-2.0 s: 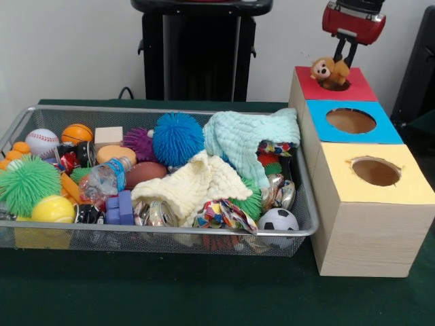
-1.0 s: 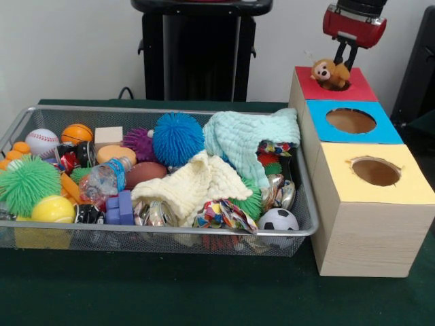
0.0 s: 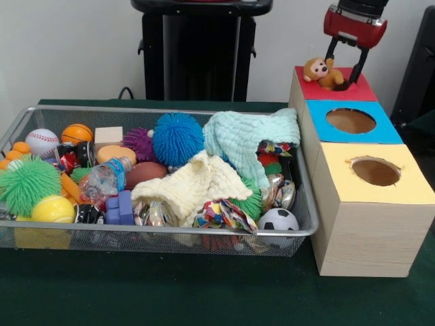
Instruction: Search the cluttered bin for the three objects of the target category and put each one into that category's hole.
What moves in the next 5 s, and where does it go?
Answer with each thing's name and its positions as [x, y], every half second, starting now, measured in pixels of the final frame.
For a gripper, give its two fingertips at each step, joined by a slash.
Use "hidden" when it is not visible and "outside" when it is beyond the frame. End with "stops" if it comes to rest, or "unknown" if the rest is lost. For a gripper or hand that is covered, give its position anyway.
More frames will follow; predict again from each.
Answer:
robot gripper: [325, 68]/[351, 84] [327, 69]/[353, 84] [328, 66]/[353, 81] [339, 40]/[364, 54] [350, 19]/[375, 33] [353, 13]/[379, 26] [319, 24]/[346, 38] [282, 26]/[308, 43] [250, 33]/[275, 49] [223, 40]/[248, 56] [206, 46]/[232, 60]

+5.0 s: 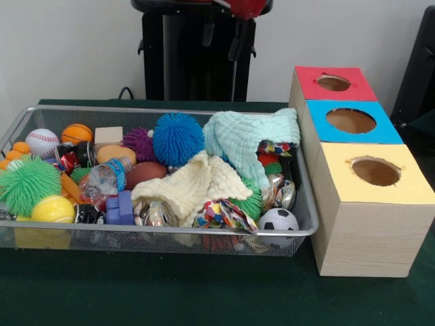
mint green cloth: [247, 139] [247, 139] [247, 139] [247, 139] [247, 139] [247, 139] [250, 142] [254, 148] [257, 153] stops
robot gripper: [206, 46]/[232, 60] [194, 55]/[220, 69] [189, 80]/[215, 92] [205, 96]/[231, 106] [212, 103]/[238, 112] [219, 107]/[246, 115] [224, 115]/[253, 120] [226, 127]/[257, 131] [231, 138]/[263, 142] [231, 146]/[264, 149] [234, 150]/[254, 153]

